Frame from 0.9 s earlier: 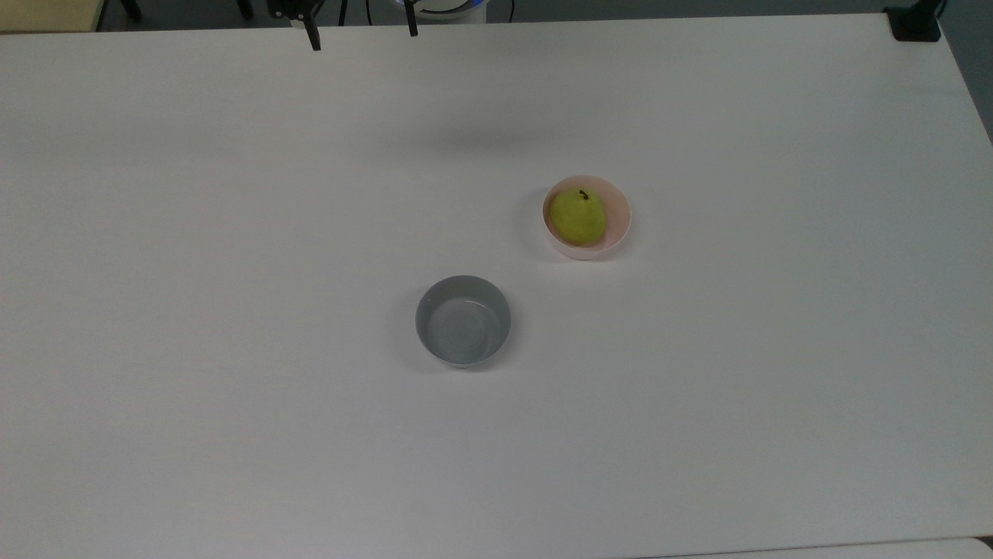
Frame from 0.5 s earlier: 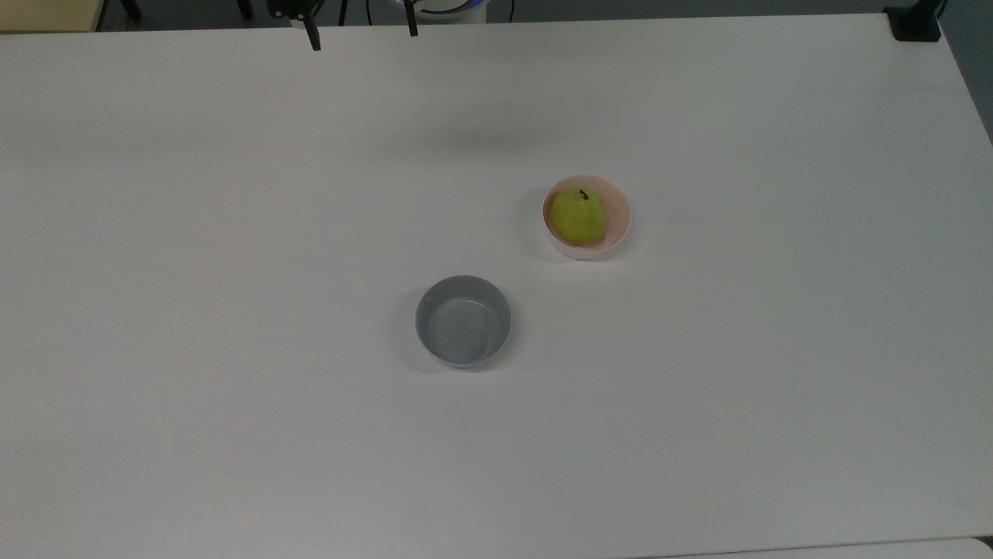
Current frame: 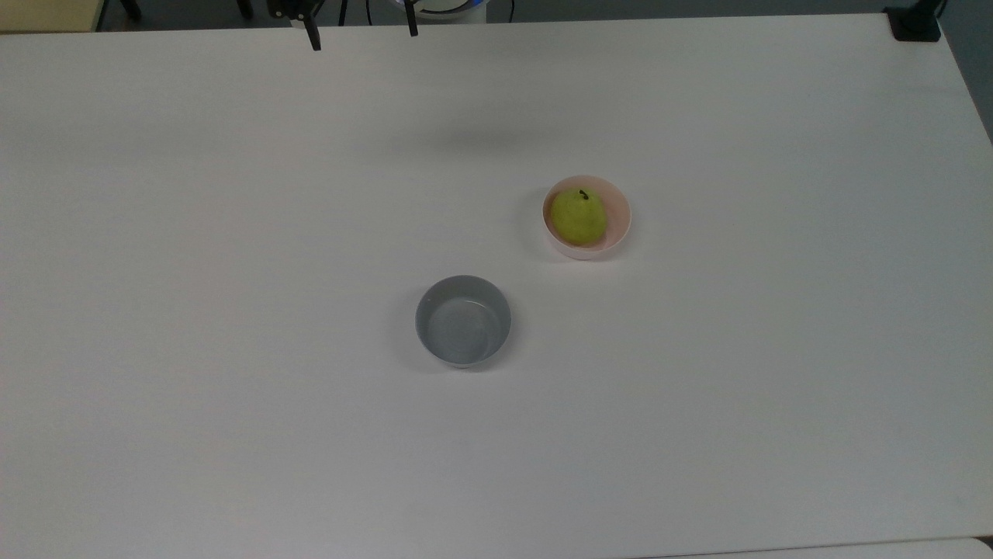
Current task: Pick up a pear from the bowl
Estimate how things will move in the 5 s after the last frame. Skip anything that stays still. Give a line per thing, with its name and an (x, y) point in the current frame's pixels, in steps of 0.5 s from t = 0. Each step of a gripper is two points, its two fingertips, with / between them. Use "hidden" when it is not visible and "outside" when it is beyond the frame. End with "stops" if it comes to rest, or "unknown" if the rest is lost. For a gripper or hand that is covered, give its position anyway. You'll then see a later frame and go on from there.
green pear: (579, 216) (579, 216) (579, 216) (579, 216) (579, 216) (579, 216) (579, 216) (580, 216) (586, 201) (557, 133) (490, 65)
gripper: (323, 44)/(411, 32) (334, 45)/(413, 12) (409, 58)/(486, 31) (501, 98)/(575, 76) (537, 154)/(607, 138) (547, 194)/(613, 179) (552, 217)/(611, 203) (562, 218)/(602, 209) (568, 204)/(610, 196) (545, 134)/(591, 127) (466, 53)/(518, 50)

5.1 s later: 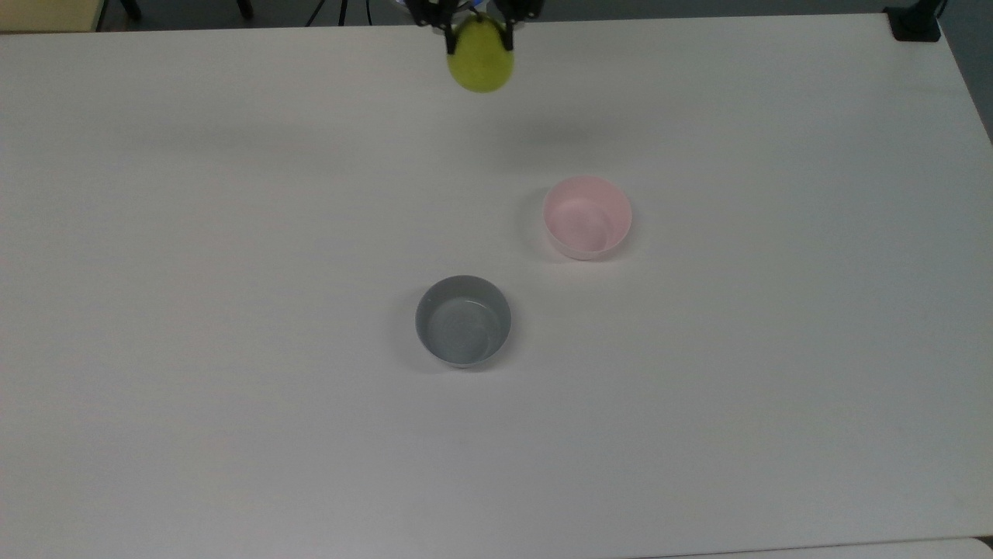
green pear: (479, 56) (397, 44) (337, 54) (318, 130) (317, 197) (324, 234) stops
gripper: (456, 48)/(509, 46) (368, 39)/(421, 32) (304, 54)/(357, 40) (289, 128)/(339, 118) (290, 197)/(335, 191) (296, 232)/(338, 226) (277, 229)/(344, 221) (253, 176)/(328, 175) (240, 50)/(326, 51) (292, 10)/(380, 15) (285, 36)/(374, 29)

